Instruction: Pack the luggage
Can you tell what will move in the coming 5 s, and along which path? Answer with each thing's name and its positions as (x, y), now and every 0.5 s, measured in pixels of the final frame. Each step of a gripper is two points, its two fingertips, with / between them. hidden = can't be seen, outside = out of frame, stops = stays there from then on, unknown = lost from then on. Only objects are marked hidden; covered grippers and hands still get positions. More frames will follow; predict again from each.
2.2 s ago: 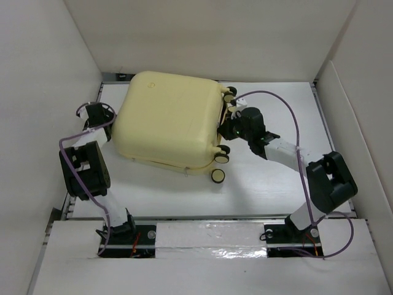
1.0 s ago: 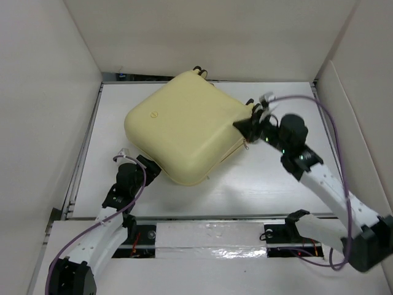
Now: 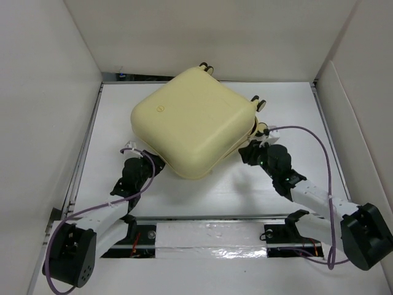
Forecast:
pale yellow suitcase: (195, 123) (196, 123) (197, 122) (197, 122) (197, 121) (197, 120) (195, 120) (196, 120) (199, 119) (203, 116) (206, 115)
robot's left gripper: (163, 160)/(166, 158) (187, 170)/(190, 168) (184, 177)/(190, 175) (175, 169)/(184, 165) (169, 161)/(177, 156) (164, 164)/(172, 160) (167, 171)/(178, 166) (177, 167)/(185, 164) (182, 165)/(189, 162) (182, 161)/(189, 158) (183, 160)/(189, 158)
robot's right gripper: (239, 148)/(246, 148) (249, 117)/(255, 118) (250, 141)/(250, 141) (238, 158)/(243, 156) (234, 157)/(238, 154) (233, 156)/(235, 155) (229, 157)/(233, 154) (229, 157)/(230, 157) (222, 173)/(222, 173) (208, 174)/(208, 174) (203, 175)/(203, 175)

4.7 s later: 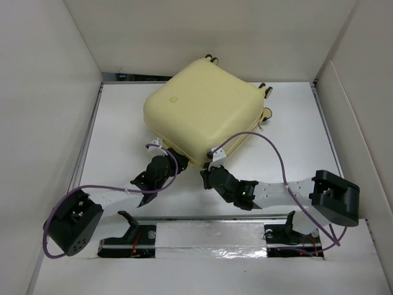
pale yellow suitcase: (204, 114) (208, 116) (212, 111) (217, 120) (221, 129) (224, 136) (224, 136) (209, 127) (200, 124) stops
robot's left gripper: (182, 160)/(188, 157) (189, 162)/(194, 160) (187, 156)/(190, 155) (174, 163)/(188, 158) (143, 128)/(155, 117) (147, 103)/(157, 90) (161, 113)/(171, 103) (154, 126)/(159, 120) (154, 142)/(159, 137) (154, 148)/(161, 144) (149, 159)/(154, 155)
robot's right gripper: (199, 172)/(199, 172) (209, 178)/(209, 178) (193, 170)/(193, 170) (204, 186)/(204, 186) (200, 209)/(209, 196) (275, 151)/(275, 151) (272, 154)/(272, 154) (257, 119)/(257, 119) (234, 91)/(241, 91) (256, 105)/(256, 105) (247, 158)/(252, 155)

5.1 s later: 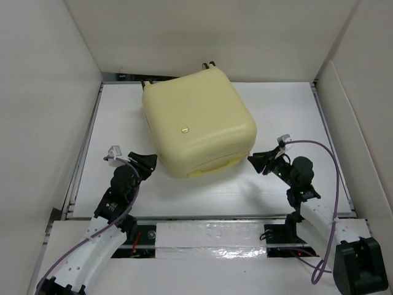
pale yellow suitcase: (198, 123) (198, 122) (197, 121) (200, 120) (208, 119) (217, 123) (225, 128) (228, 131) (229, 131) (218, 127) (196, 120)
robot's left gripper: (150, 160)/(155, 155) (153, 160)/(158, 156) (156, 157)/(160, 154) (156, 151)/(160, 148) (166, 150)/(169, 147) (166, 151)/(176, 145) (159, 103)/(173, 88) (166, 102)/(181, 89) (172, 95)/(178, 88) (149, 109)/(152, 101) (131, 131)/(135, 122)
robot's right gripper: (248, 156)/(253, 153) (246, 154)/(250, 152) (242, 151)/(242, 151) (216, 166)/(216, 166) (190, 174)/(190, 174) (193, 179)/(193, 179) (215, 192)/(215, 192) (221, 194)/(221, 194) (222, 191)/(222, 191) (228, 181)/(228, 181) (234, 166)/(234, 166)

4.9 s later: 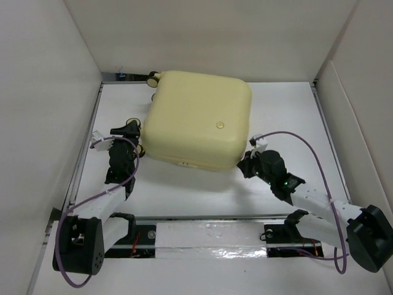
pale yellow suitcase: (196, 120) (196, 120) (194, 117) (196, 117) (197, 117) (204, 112) (211, 108) stops
robot's left gripper: (132, 130)/(135, 121) (136, 130)/(144, 120) (159, 147)/(160, 147) (182, 171)/(197, 172) (188, 160)/(204, 161) (195, 156)/(211, 155) (205, 158)/(220, 158) (180, 144)/(196, 140) (134, 130)/(145, 114) (143, 116)/(153, 100) (149, 109)/(157, 96)
robot's right gripper: (235, 164)/(235, 164) (236, 161)/(236, 161) (241, 153)/(241, 153) (244, 152)/(244, 152) (243, 152)/(243, 152) (239, 162)/(239, 162) (217, 162)/(217, 162) (213, 161)/(213, 161) stops

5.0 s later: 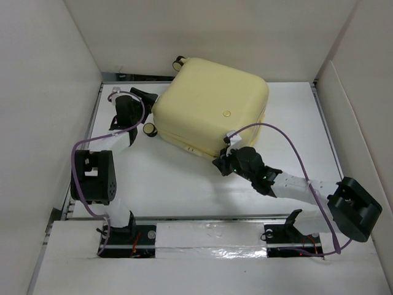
pale yellow suitcase: (210, 109) (211, 109) (223, 116) (231, 115) (239, 115) (243, 114) (243, 114) (244, 113) (242, 111) (229, 108) (222, 112)
robot's left gripper: (150, 109)/(157, 95) (150, 106)/(156, 96) (170, 130)/(177, 124) (186, 142)/(195, 138) (233, 159)/(241, 160) (208, 144)/(226, 147) (163, 127)/(185, 125) (171, 121)/(189, 126) (180, 119)/(191, 123) (185, 141)/(195, 141) (202, 153)/(212, 153)
robot's right gripper: (211, 162)/(211, 162) (215, 160)/(215, 160) (214, 161)/(214, 161) (196, 171)/(196, 171) (228, 169)/(228, 169) (244, 170)/(244, 170) (243, 169)/(243, 169) (245, 170)/(245, 170) (245, 168)/(245, 168) (267, 146)/(267, 146) (250, 155)/(250, 155)

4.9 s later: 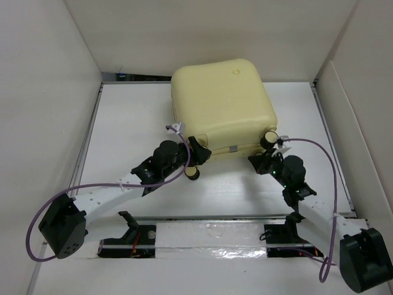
pale yellow suitcase: (222, 111) (222, 112) (220, 112) (216, 111) (213, 110) (210, 108) stops
robot's left gripper: (200, 152)/(210, 152) (195, 153)/(205, 152) (195, 153)/(205, 152) (195, 153)/(205, 152) (192, 153)/(201, 152) (191, 153)/(201, 152) (190, 153)/(200, 152) (189, 153)/(199, 152) (189, 153)/(199, 152) (189, 153)/(199, 151) (193, 151)/(202, 150)
robot's right gripper: (250, 155)/(250, 155) (264, 149)/(273, 149) (260, 149)/(266, 147) (257, 142)/(264, 141) (261, 139)/(266, 140) (262, 133)/(263, 133) (260, 133)/(268, 133) (253, 143)/(256, 143) (255, 136)/(259, 136) (256, 135)/(256, 135) (230, 147)/(231, 147)

